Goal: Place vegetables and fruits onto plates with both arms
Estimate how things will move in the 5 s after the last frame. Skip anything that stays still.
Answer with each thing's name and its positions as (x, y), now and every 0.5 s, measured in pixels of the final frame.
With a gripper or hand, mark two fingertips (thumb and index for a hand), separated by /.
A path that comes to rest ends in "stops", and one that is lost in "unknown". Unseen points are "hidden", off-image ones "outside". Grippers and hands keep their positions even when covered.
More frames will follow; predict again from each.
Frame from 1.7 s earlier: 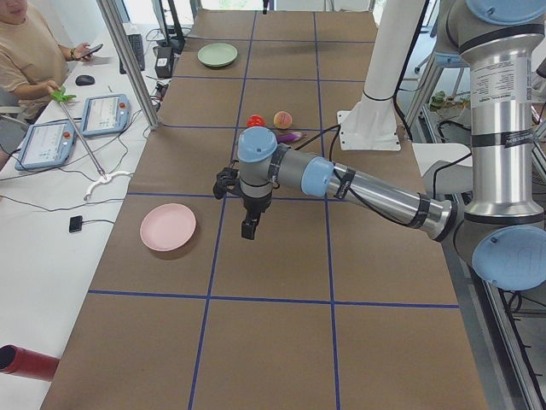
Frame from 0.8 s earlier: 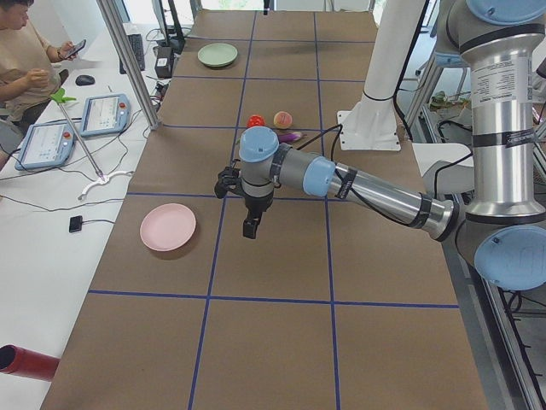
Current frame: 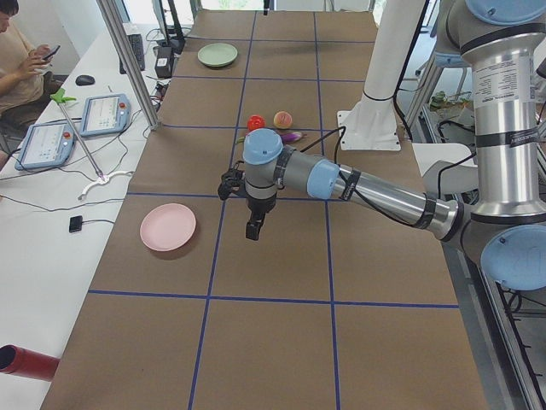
purple eggplant: (280, 141) (280, 141) (280, 141) (280, 141) (280, 141) (280, 141) (280, 141) (274, 140) (256, 141) (210, 175) (174, 204)
hand on the left: (41, 56)/(49, 61) (41, 56)/(49, 61) (40, 56)/(49, 60) (40, 55)/(48, 59) (39, 54)/(48, 55) (39, 54)/(47, 52) (38, 53)/(47, 50) (38, 55)/(47, 54) (37, 59)/(45, 62) (37, 55)/(45, 57) (38, 53)/(45, 55)
robot's left gripper: (254, 238)/(265, 213) (252, 229)/(262, 205) (258, 183)/(259, 162) (274, 147)/(271, 131) (275, 140)/(272, 127) (273, 142)/(270, 131) (277, 144)/(275, 135) (277, 143)/(276, 138) (255, 144)/(255, 138) (206, 171)/(207, 165) (171, 213)/(173, 206)
robot's right gripper: (266, 16)/(266, 10) (266, 18)/(265, 13) (267, 21)/(266, 16) (266, 23)/(265, 18) (265, 23)/(265, 18) (265, 23)/(265, 18) (265, 23)/(265, 18) (265, 24)/(264, 19) (264, 24)/(263, 19) (257, 31)/(257, 26) (252, 50)/(252, 44)

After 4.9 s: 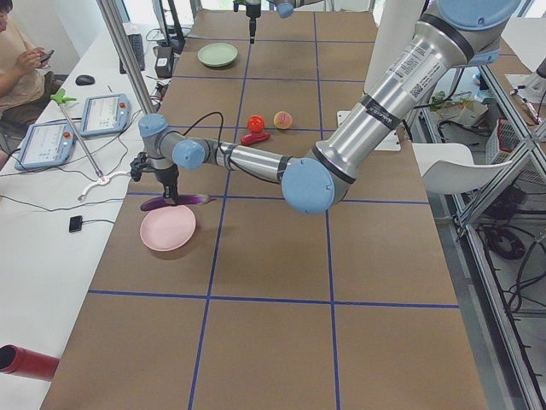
purple eggplant: (175, 202) (171, 210) (166, 218) stops
red tomato: (256, 124) (256, 124) (256, 124) (256, 124) (256, 124) (256, 124) (255, 123) (254, 122) (243, 101) (231, 78) (222, 59)
hand on the left: (38, 52)/(44, 53) (38, 57)/(47, 59) (39, 62)/(49, 65) (39, 64)/(49, 67) (38, 65)/(48, 68) (38, 65)/(47, 70) (30, 83)/(40, 87) (19, 110)/(28, 113) (16, 109)/(25, 113) (14, 107)/(22, 111) (12, 106)/(20, 110)
hand on the right: (42, 49)/(49, 56) (43, 50)/(49, 57) (44, 52)/(50, 58) (44, 53)/(50, 58) (43, 54)/(49, 59) (41, 55)/(48, 60) (45, 65)/(50, 71) (51, 79)/(53, 89) stops
robot's left gripper: (176, 205)/(177, 197) (167, 223)/(168, 215) (162, 228)/(164, 218) (157, 209)/(162, 191) (176, 174)/(176, 156) (186, 169)/(184, 151) (189, 171)/(188, 153) (192, 173)/(191, 154) (203, 168)/(200, 150) (241, 142)/(233, 128) (267, 138)/(259, 127)
robot's right gripper: (252, 44)/(253, 38) (251, 65)/(253, 59) (255, 82)/(258, 76) (256, 100)/(260, 94) (257, 116)/(262, 108) (254, 122)/(262, 115) (254, 125)/(263, 118) (251, 126)/(260, 119) (247, 119)/(255, 114) (230, 85)/(239, 81) (218, 56)/(225, 51)

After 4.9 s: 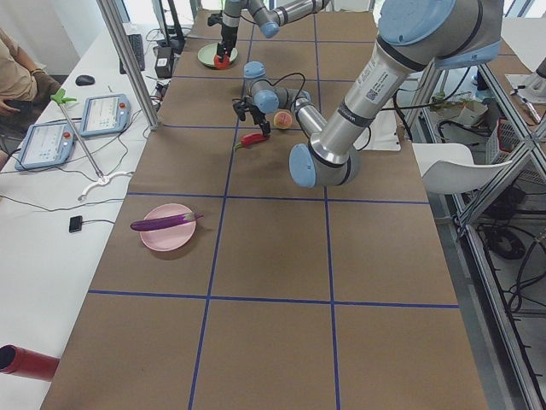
red chili pepper: (253, 139) (252, 139) (251, 139) (233, 144) (206, 150) (185, 189) (172, 209) (166, 215) stops
red tomato: (222, 61) (221, 52) (220, 43) (221, 44) (222, 49) stops
hand on the left: (12, 106)/(20, 110) outside outside outside (19, 92)/(21, 100) (13, 92)/(16, 99) (11, 81)/(14, 88) (11, 71)/(15, 78) (9, 74)/(13, 81) (8, 84)/(11, 91) (7, 94)/(10, 100)
hand on the right: (54, 82)/(56, 91) (53, 82)/(55, 91) (52, 82)/(54, 91) (35, 85)/(35, 93) (11, 89)/(6, 96) (7, 85)/(3, 93) (6, 76)/(2, 83) (7, 69)/(2, 75) (6, 70)/(2, 76) (14, 73)/(12, 81) (29, 75)/(30, 84)
robot's left gripper: (264, 137)/(256, 125) (263, 142)/(256, 131) (254, 144)/(251, 139) (238, 134)/(235, 129) (206, 153)/(206, 148) (180, 193)/(182, 187) (169, 213)/(171, 207) (159, 214)/(164, 200) (157, 208)/(160, 192) (158, 192)/(161, 175) (191, 169)/(193, 151)
robot's right gripper: (221, 63)/(228, 58) (216, 42)/(221, 36) (219, 41)/(224, 34) (222, 49)/(227, 43) (219, 51)/(224, 43) (228, 59)/(235, 52) (253, 95)/(261, 89) (265, 117)/(275, 109) (270, 117)/(279, 107) (276, 123)/(284, 111) (280, 127)/(287, 116)

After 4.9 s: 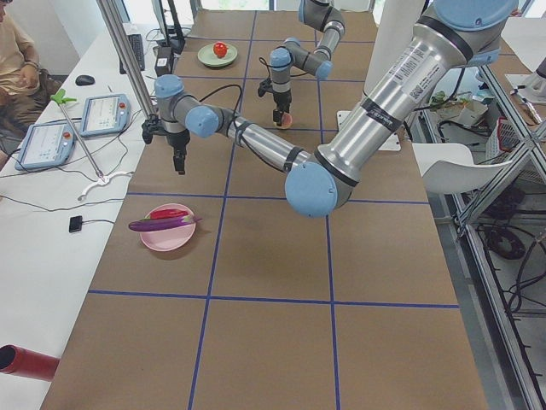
peach: (282, 120) (261, 98) (241, 76) (220, 54) stops
hand on the left: (7, 94)/(10, 100) outside outside outside outside (61, 58)/(68, 59) (57, 59)/(63, 61) (57, 59)/(62, 61) (56, 58)/(62, 60) (58, 58)/(64, 60) (61, 62)/(67, 64)
hand on the right: (24, 77)/(25, 86) (42, 71)/(44, 78) (59, 65)/(64, 69) (77, 59)/(83, 61) (71, 57)/(77, 58) (65, 55)/(71, 56) (61, 53)/(68, 56) (59, 51)/(66, 53) (58, 49)/(64, 51) (59, 51)/(65, 53) (64, 54)/(71, 56)
robot's left gripper: (181, 175)/(183, 157) (214, 163)/(214, 145) (229, 171)/(229, 151) (234, 171)/(234, 152) (235, 172)/(234, 153) (234, 174)/(234, 155) (235, 177)/(236, 157) (244, 208)/(251, 187) (245, 246)/(253, 219) (244, 267)/(251, 238) (249, 276)/(254, 247)
robot's right gripper: (279, 126)/(286, 114) (278, 126)/(284, 116) (246, 94)/(253, 86) (218, 63)/(224, 55) (219, 57)/(224, 49) (223, 61)/(228, 52) (214, 36)/(221, 30) (235, 12)/(240, 9) (259, 7)/(261, 3) (266, 8)/(267, 2) (266, 8)/(267, 2)

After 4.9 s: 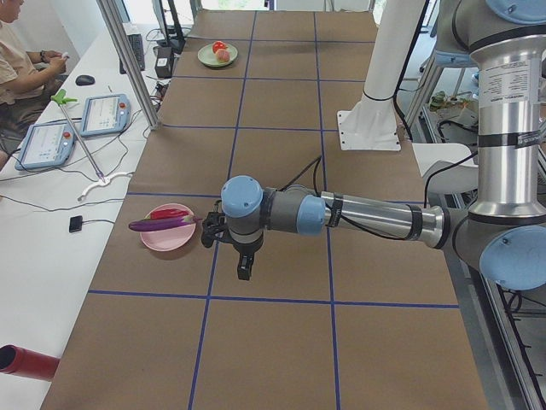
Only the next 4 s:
hand on the left: (61, 59)/(67, 61) (62, 70)/(69, 72) (64, 76)/(71, 77) (65, 74)/(71, 76) (59, 84)/(65, 87) (54, 89)/(60, 92) (48, 91)/(56, 95) (38, 96)/(44, 105) (28, 101)/(33, 116)
hand on the right: (61, 54)/(68, 56) (72, 54)/(79, 53) (81, 51)/(88, 49) (87, 47)/(92, 45) (85, 48)/(91, 46) (85, 48)/(91, 46) (87, 46)/(93, 44) (66, 70)/(71, 72) (44, 94)/(47, 101)
robot's left gripper: (247, 274)/(253, 245) (255, 283)/(259, 253) (254, 291)/(259, 261) (264, 287)/(268, 257) (268, 279)/(273, 250) (266, 271)/(272, 242) (266, 268)/(273, 240) (266, 281)/(271, 252) (263, 281)/(269, 252)

